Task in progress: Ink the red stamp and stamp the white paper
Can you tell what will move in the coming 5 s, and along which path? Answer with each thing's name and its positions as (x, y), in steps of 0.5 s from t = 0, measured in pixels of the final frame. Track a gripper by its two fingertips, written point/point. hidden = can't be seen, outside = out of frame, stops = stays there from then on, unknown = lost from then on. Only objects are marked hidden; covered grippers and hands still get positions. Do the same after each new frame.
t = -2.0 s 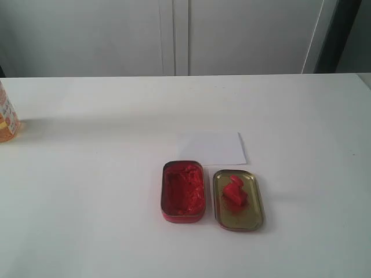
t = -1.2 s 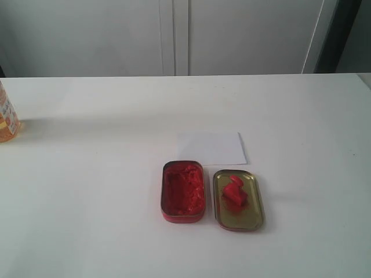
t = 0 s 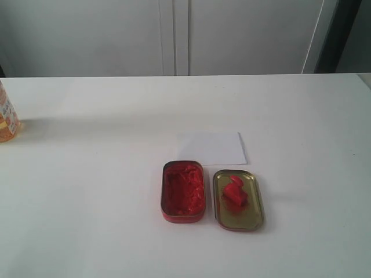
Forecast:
red stamp: (235, 191) (235, 191) (235, 191) (235, 191) (235, 191) (235, 191) (235, 191) (235, 191) (235, 192) (234, 183) (212, 164)
robot's right gripper: outside outside (359, 122)/(359, 122) (299, 143)/(299, 143) (252, 161)/(252, 161) (229, 177)/(239, 171) (228, 184)/(239, 177) (229, 192)/(239, 184) (233, 192)/(237, 189) (232, 188)/(237, 184) (213, 162)/(218, 159)

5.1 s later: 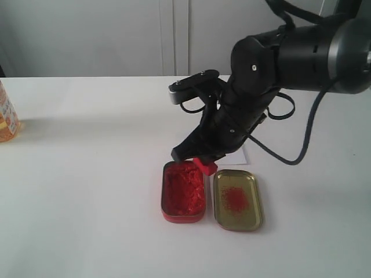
red stamp: (206, 160) (199, 165) (192, 170) (185, 175) (186, 181) (186, 181) (186, 181) (187, 182) (183, 176) (182, 178) (181, 179)
red ink tin: (183, 192) (183, 192) (183, 192) (183, 192) (183, 192) (183, 192) (183, 192) (184, 193) (179, 189) (177, 191) (175, 193)
robot's right gripper: (203, 162)/(208, 159) (176, 176)/(182, 173) (182, 173)/(188, 170) (185, 178)/(190, 175) (185, 184)/(190, 182) (187, 190)/(192, 187) (184, 185)/(189, 182) (183, 180)/(189, 178) (184, 171)/(189, 169) (180, 178)/(186, 177) (178, 182)/(184, 181)

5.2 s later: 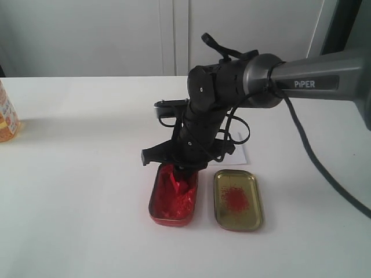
red stamp: (181, 180) (185, 168) (187, 159) (194, 150) (203, 140) (211, 133) (211, 140) (212, 142) (212, 142) (212, 138) (211, 132)
red ink tin: (174, 194) (179, 185) (178, 188) stops
white paper: (212, 149) (212, 149) (212, 149) (212, 149) (212, 149) (212, 149) (212, 148) (212, 148) (212, 148) (211, 144) (210, 139)
robot's right gripper: (176, 179)/(182, 178) (181, 163)/(188, 163) (183, 167)/(189, 166) (206, 130)/(212, 129) (206, 132)/(211, 130) (209, 133)/(214, 131) (209, 152)/(213, 151) (209, 154)/(214, 152) (207, 147)/(212, 146) (204, 137)/(209, 136) (208, 132)/(213, 131)

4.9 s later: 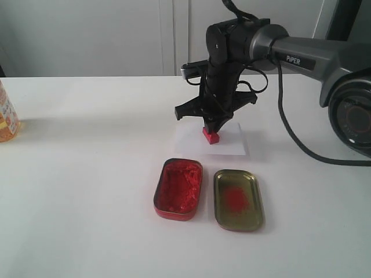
red stamp: (212, 131) (211, 136) (211, 140) (215, 140) (222, 139) (229, 137) (249, 141) (261, 147) (261, 153) (261, 156) (260, 161)
white paper: (210, 138) (210, 142) (212, 147) stops
robot's right gripper: (208, 132)/(213, 131) (208, 137)/(213, 136) (209, 140)/(214, 138) (205, 132)/(210, 130) (201, 129)/(206, 129) (211, 140)/(217, 140) (246, 135)/(251, 137) (261, 147)/(266, 150) (256, 147)/(260, 151) (256, 149)/(259, 153) (255, 156)/(258, 159)

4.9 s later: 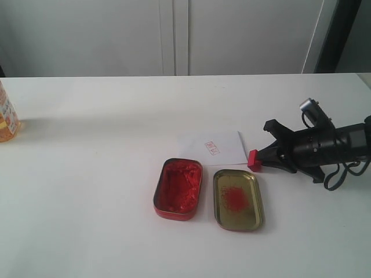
red stamp: (260, 160) (261, 163) (263, 164) (266, 164) stops
robot's right gripper: (255, 156)/(258, 159) (254, 154)/(261, 161) (268, 135)/(282, 146) (294, 135)/(294, 135) (313, 142)/(313, 142) (318, 158)/(318, 158) (342, 142)/(342, 142) outside outside outside outside

